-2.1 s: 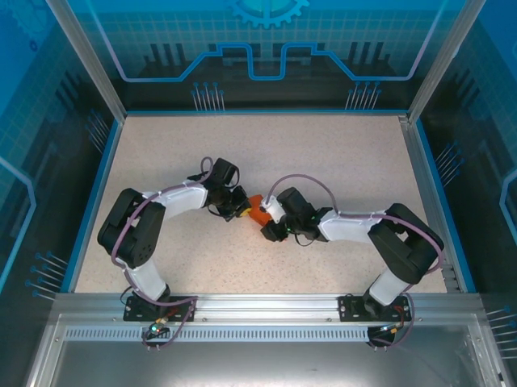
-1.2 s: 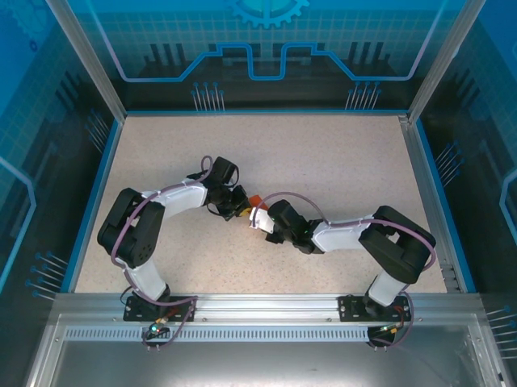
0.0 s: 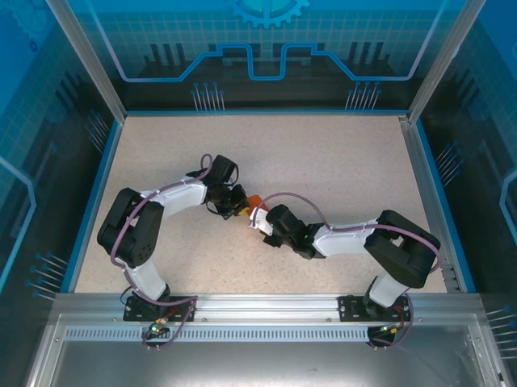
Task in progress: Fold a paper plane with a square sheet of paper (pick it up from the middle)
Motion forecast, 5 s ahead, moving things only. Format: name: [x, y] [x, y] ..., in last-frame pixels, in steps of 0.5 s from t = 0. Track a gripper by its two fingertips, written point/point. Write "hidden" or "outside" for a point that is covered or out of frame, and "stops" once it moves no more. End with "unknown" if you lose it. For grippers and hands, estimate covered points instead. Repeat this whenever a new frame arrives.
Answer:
orange paper plane: [258, 212] [257, 212] [251, 213] [253, 214] [252, 213] [250, 212] [250, 212] [248, 212] [246, 213] stops
robot's left gripper: [247, 210]/[247, 210] [247, 210]/[247, 209] [230, 210]/[242, 200] [226, 213]/[238, 204] [235, 214]/[249, 200] [239, 214]/[244, 209] [241, 209]/[241, 209] [241, 208]/[241, 208] [241, 209]/[241, 209] [238, 210]/[239, 209] [221, 216]/[233, 206]
robot's right gripper: [264, 225]/[266, 221] [266, 223]/[266, 223] [259, 227]/[259, 227] [260, 226]/[260, 226] [258, 225]/[258, 225] [254, 227]/[254, 227] [257, 230]/[260, 226] [256, 228]/[259, 224] [256, 228]/[258, 224] [257, 224]/[257, 224] [256, 220]/[256, 220]

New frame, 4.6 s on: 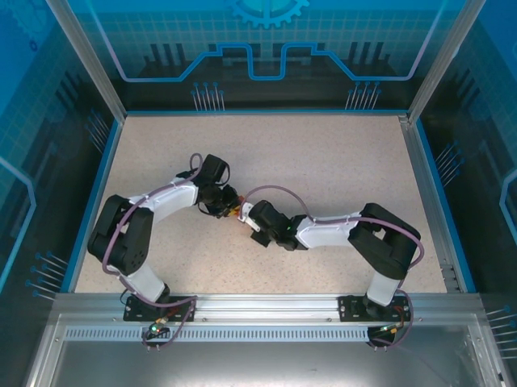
robot's left gripper: [236, 210]/[239, 208] [220, 217]/[232, 206] [221, 216]/[232, 207] [229, 216]/[239, 206] [238, 208]/[247, 198] stops
robot's right gripper: [257, 224]/[257, 224] [255, 221]/[255, 221] [247, 227]/[247, 227] stops

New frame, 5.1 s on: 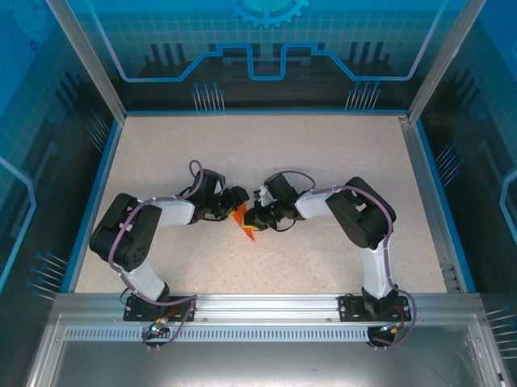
robot's right gripper: [243, 226]/[244, 227] [250, 232]/[251, 232] [250, 233]/[252, 234] [250, 234]/[250, 234] [249, 237]/[250, 237] [252, 240]/[252, 240] [254, 241]/[256, 241] [245, 231]/[245, 231] [248, 239]/[248, 239] [252, 245]/[252, 245] [243, 231]/[243, 231]

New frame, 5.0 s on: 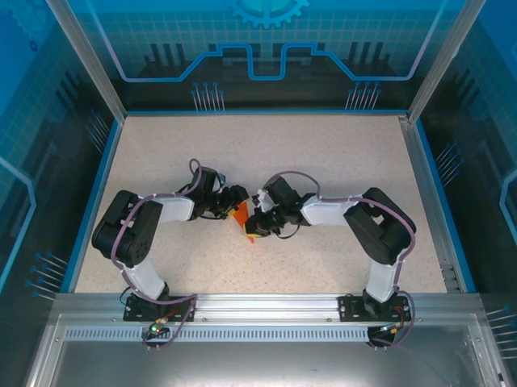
robot's left gripper: [237, 209]/[248, 199] [237, 209]/[248, 199] [238, 208]/[248, 198] [238, 207]/[248, 196] [238, 205]/[247, 192] [237, 204]/[247, 191] [237, 203]/[249, 192] [222, 182]/[237, 174] [224, 175]/[235, 169] [236, 201]/[246, 196] [238, 203]/[247, 198]

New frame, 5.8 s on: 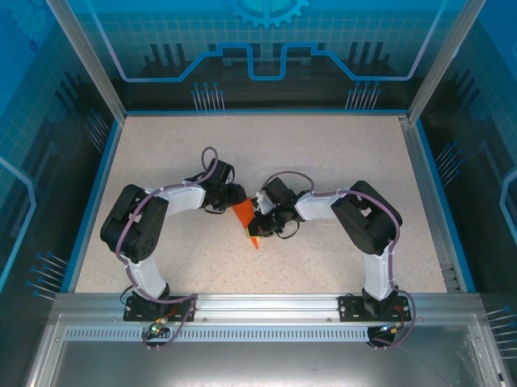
orange paper plane: [245, 215] [245, 217] [245, 217] [245, 217] [245, 217] [242, 221] [241, 223] [240, 223] [240, 223] [244, 220] [255, 212]
robot's left gripper: [231, 202]/[241, 198] [220, 194]/[234, 189] [226, 215]/[247, 208] [233, 219]/[247, 215] [234, 219]/[244, 216] [230, 221]/[230, 221] [227, 226]/[227, 226] stops
robot's right gripper: [250, 237]/[250, 237] [249, 236]/[251, 237] [274, 217]/[283, 218] [271, 217]/[279, 219] [269, 222]/[275, 223] [255, 221]/[262, 222] [243, 225]/[251, 224] [247, 227]/[257, 225] [242, 235]/[251, 232] [243, 234]/[251, 231] [247, 234]/[248, 234]

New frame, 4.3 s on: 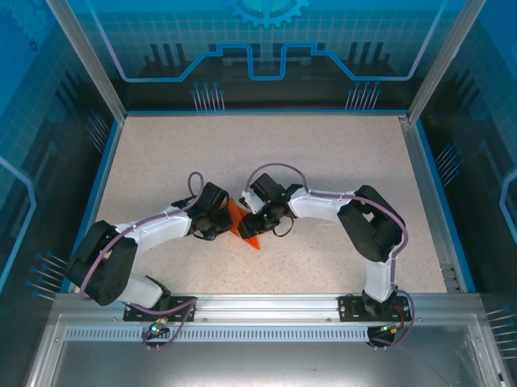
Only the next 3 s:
orange paper plane: [240, 223] [251, 215] [261, 208] [272, 201] [274, 200] stops
robot's left gripper: [227, 226]/[227, 226] [227, 226]/[227, 226] [219, 221]/[231, 215] [190, 219]/[208, 210] [138, 209]/[164, 195] [159, 186]/[186, 181] [162, 185]/[189, 181]
robot's right gripper: [241, 235]/[250, 232] [242, 236]/[249, 233] [260, 222]/[260, 222] [273, 211]/[277, 210] [319, 175]/[350, 177] [342, 189]/[369, 189] [333, 181]/[360, 177]

